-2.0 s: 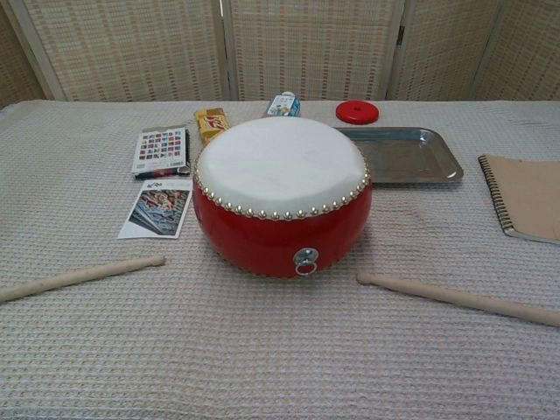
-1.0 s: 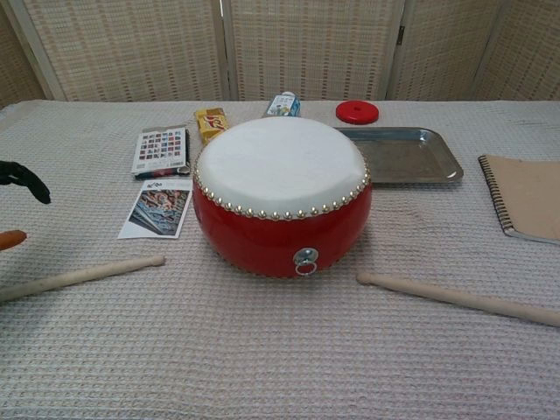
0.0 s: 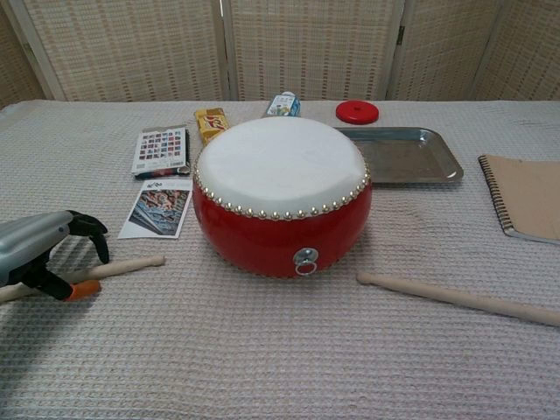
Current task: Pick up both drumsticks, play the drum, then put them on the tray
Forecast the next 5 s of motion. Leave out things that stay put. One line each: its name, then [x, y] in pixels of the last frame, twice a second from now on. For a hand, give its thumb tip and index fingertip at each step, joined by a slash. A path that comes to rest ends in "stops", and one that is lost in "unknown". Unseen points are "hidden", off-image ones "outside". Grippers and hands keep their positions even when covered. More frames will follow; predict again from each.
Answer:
wooden drumstick: [75, 277] [75, 275] [53, 233] [35, 201] [17, 196] [4, 211] [2, 229] [6, 245] [6, 239] [9, 218] [5, 180]
left robot hand: [97, 285]/[105, 261] [100, 279]/[105, 261] [72, 224]/[80, 218] [36, 187]/[48, 180] [16, 174]/[37, 162] [19, 185]/[29, 174] [36, 207]/[30, 196] [60, 232]/[44, 219] [79, 249]/[56, 235] [71, 245]/[53, 240] [39, 231]/[23, 224]

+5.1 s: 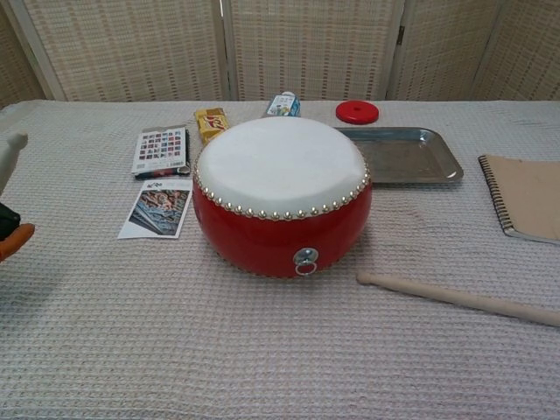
wooden drumstick: [4, 171] [4, 138] [4, 153] [5, 169] [5, 165] [4, 159] [4, 158] [5, 163] [5, 166] [5, 169] [5, 172]
wooden drumstick: [465, 298] [465, 298] [465, 298] [463, 297] [451, 273] [453, 210] [474, 169] [490, 178] [509, 186] [518, 191] [524, 195]
right robot hand: outside [533, 265]/[521, 232] [423, 294]/[410, 268] [413, 296]/[404, 276] [418, 280]/[410, 261] [443, 204]/[433, 187] [488, 136]/[461, 132] [528, 115]/[464, 129] [514, 138]/[490, 169] [492, 171]/[495, 207] [465, 208]/[475, 244]

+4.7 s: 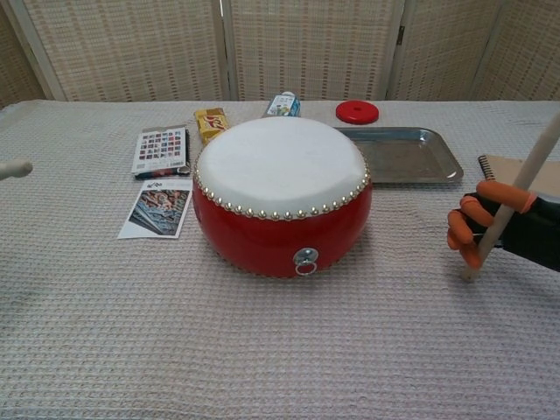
wooden drumstick: [5, 171] [5, 173] [5, 174] [6, 168] [11, 158] [45, 128] [122, 99] [152, 113] [158, 98] [166, 124] [171, 125]
wooden drumstick: [518, 192] [528, 198] [487, 183] [480, 187] [473, 172] [447, 96] [396, 94] [376, 78] [379, 116] [376, 100] [369, 89]
left robot hand: outside outside outside outside outside [72, 148]/[54, 140] [124, 118]/[111, 111] [145, 128]/[133, 121] [145, 112]/[133, 106] [149, 134]/[139, 129] [154, 134]/[143, 129]
right robot hand: [479, 187]/[488, 221] [455, 222]/[466, 259] [450, 227]/[470, 252] [449, 215]/[472, 240] [452, 189]/[475, 213] [451, 122]/[472, 141] [406, 108]/[426, 122] [388, 94]/[408, 111] [390, 129]/[411, 145] [387, 115]/[408, 133] [380, 107]/[402, 125]

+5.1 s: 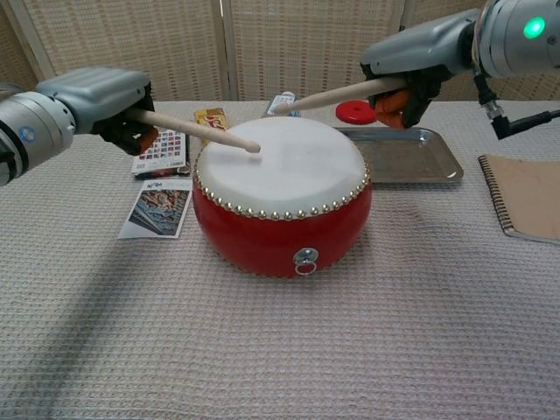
wooden drumstick: [172, 123] [156, 92] [166, 136] [171, 137] [175, 133] [178, 132] [169, 104] [162, 114] [122, 81] [102, 79] [88, 65]
wooden drumstick: [367, 88] [380, 129] [374, 89] [374, 95] [374, 99] [374, 97] [376, 131] [386, 113] [403, 94] [428, 102] [408, 129]
left robot hand: [155, 132]/[144, 127] [144, 105]/[133, 100] [149, 146]/[140, 140] [154, 147]/[144, 141] [158, 143]/[148, 137] [161, 143]/[151, 137] [153, 116]/[143, 110] [147, 125]/[136, 119] [114, 96]/[101, 90] [97, 96]/[83, 90] [86, 84]/[72, 78]
right robot hand: [379, 106]/[401, 124] [391, 145]/[412, 160] [388, 107]/[409, 126] [386, 113]/[407, 131] [384, 117]/[405, 135] [384, 116]/[406, 134] [384, 148]/[405, 165] [392, 130]/[414, 148] [407, 111]/[427, 129] [433, 111]/[448, 126] [415, 135]/[422, 140]

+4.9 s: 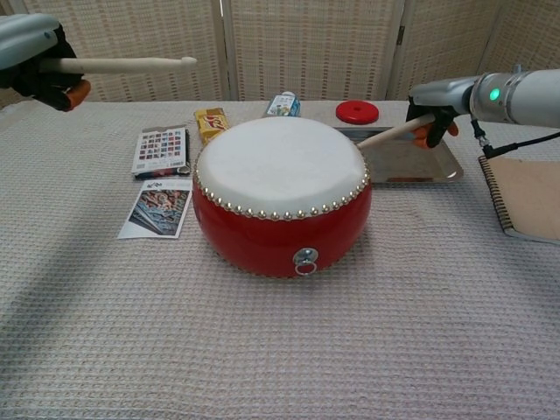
wooden drumstick: [89, 66] [81, 63] [77, 61] [101, 63] [149, 73] [191, 72] [215, 71] [231, 78] [238, 78] [247, 73] [251, 73]
wooden drumstick: [409, 127] [403, 138] [397, 143] [391, 133] stops
left robot hand: [87, 84]/[74, 79] [82, 82]/[67, 76] [81, 81]/[65, 75] [102, 82]/[87, 76] [144, 89]/[130, 84] [178, 87]/[165, 82] [196, 84]/[183, 79] [206, 85]/[195, 80] [202, 90]/[192, 82] [197, 89]/[188, 78] [193, 87]/[198, 49]
right robot hand: [415, 132]/[425, 144] [414, 146]/[407, 121] [412, 152]/[391, 96] [408, 123]/[381, 65] [406, 90]/[367, 36] [337, 106]/[295, 53] [281, 124]/[255, 82] [239, 128]/[237, 101] [229, 111]/[239, 79] [236, 104]/[248, 69] [244, 104]/[254, 68]

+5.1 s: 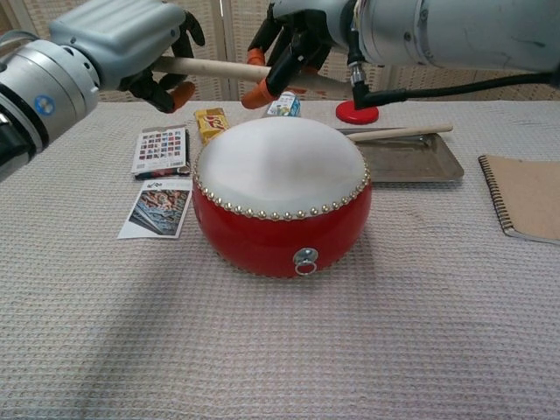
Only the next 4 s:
wooden drumstick: [252, 73] [262, 77] [309, 63] [399, 68] [436, 92] [414, 128] [398, 155] [394, 162] [395, 163]
left robot hand: [192, 87]/[200, 42] [191, 89]/[203, 8] [178, 93]/[191, 4] [148, 96]/[159, 9] [121, 102]/[130, 18] [99, 101]/[104, 18] [86, 96]/[89, 15] [71, 90]/[71, 9] outside
right robot hand: [245, 104]/[255, 68] [256, 107]/[266, 71] [310, 95]/[320, 58] [397, 95]/[403, 62] [435, 113]/[438, 85] [419, 140]/[416, 115] [405, 146]/[387, 114] [444, 110]/[425, 74] [552, 34]/[546, 15]

